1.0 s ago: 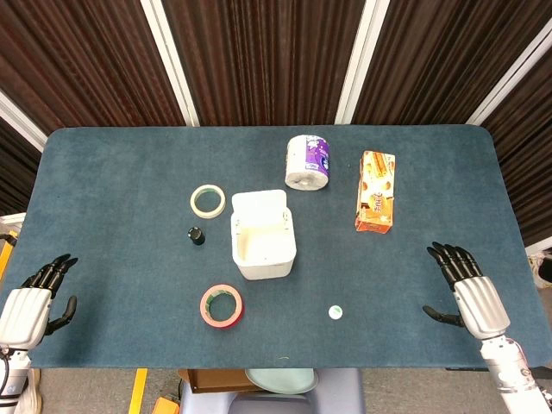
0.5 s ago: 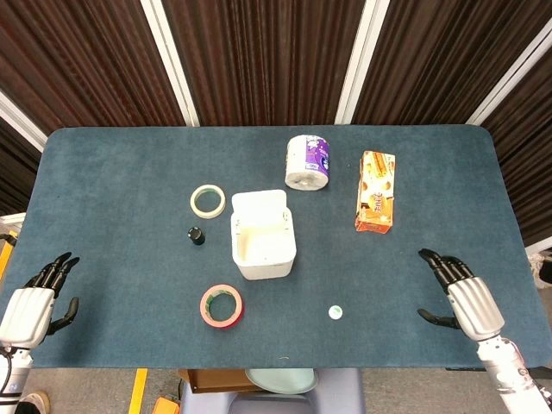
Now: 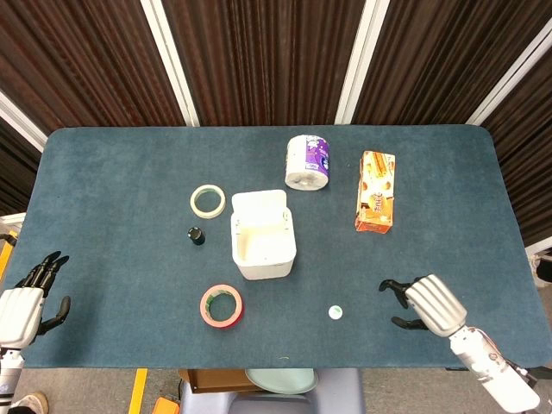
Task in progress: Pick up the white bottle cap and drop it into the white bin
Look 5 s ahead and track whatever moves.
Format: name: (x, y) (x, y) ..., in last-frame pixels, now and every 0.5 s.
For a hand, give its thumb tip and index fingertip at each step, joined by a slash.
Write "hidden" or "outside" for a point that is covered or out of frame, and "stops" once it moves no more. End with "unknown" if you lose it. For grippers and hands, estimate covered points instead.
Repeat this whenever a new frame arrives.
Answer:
white bottle cap: (336, 312) (336, 312) (336, 312) (336, 312) (336, 312) (336, 310) (337, 310) (335, 292) (316, 261) (285, 229) hidden
right robot hand: (392, 319)/(380, 290) (362, 317)/(352, 300) (349, 316)/(338, 299) (341, 318)/(329, 302) (336, 322)/(324, 305) (337, 319)/(326, 303) (340, 318)/(330, 303) (337, 301)/(330, 284) (317, 271)/(311, 252) (285, 242)/(278, 219) (310, 254)/(296, 216)

